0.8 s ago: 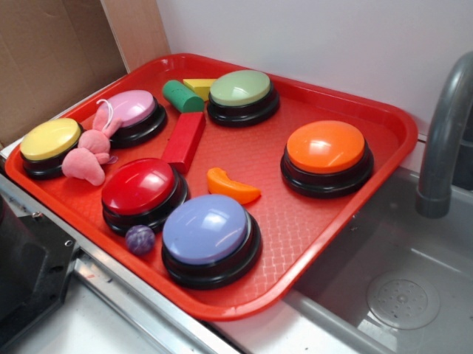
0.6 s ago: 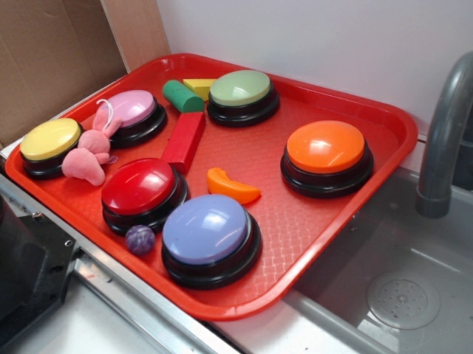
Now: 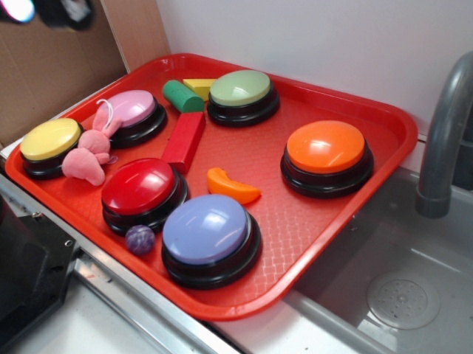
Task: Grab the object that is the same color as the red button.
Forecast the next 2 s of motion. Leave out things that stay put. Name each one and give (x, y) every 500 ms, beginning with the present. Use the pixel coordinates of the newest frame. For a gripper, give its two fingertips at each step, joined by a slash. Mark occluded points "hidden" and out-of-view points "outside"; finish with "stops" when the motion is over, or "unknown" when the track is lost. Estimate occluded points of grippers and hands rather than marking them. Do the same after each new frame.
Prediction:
robot's right gripper: (29, 23)/(76, 28) (105, 88)/(160, 87) (147, 139)/(200, 131) (160, 161)/(209, 150) (166, 153)/(204, 151)

